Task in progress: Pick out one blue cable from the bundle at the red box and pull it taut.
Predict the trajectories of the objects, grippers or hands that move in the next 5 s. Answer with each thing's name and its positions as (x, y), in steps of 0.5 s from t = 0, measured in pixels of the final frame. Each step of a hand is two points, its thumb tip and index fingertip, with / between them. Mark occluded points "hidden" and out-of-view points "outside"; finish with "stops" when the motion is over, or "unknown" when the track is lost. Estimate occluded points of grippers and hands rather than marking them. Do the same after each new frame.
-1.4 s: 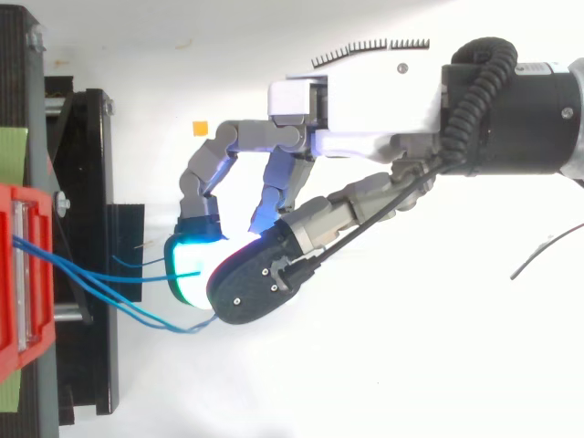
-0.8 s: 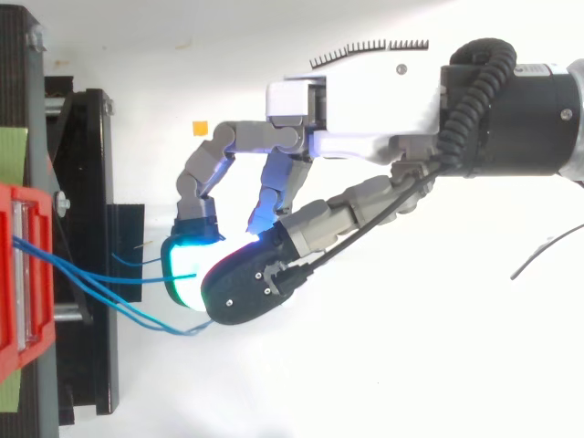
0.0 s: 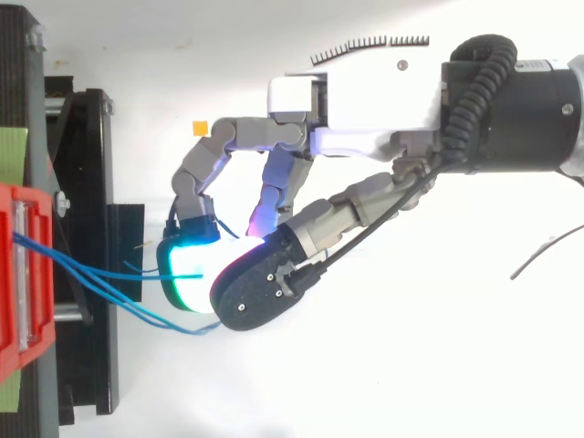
blue cable: (170, 276) (180, 284) (191, 291) (202, 296) (215, 291) (210, 298) (206, 302) stops
robot hand: (222, 313)/(193, 305) (238, 317)/(208, 310) (254, 321)/(222, 315) (271, 324)/(239, 317) (295, 317)/(263, 307) (293, 325)/(251, 313) (289, 333)/(238, 320) stops

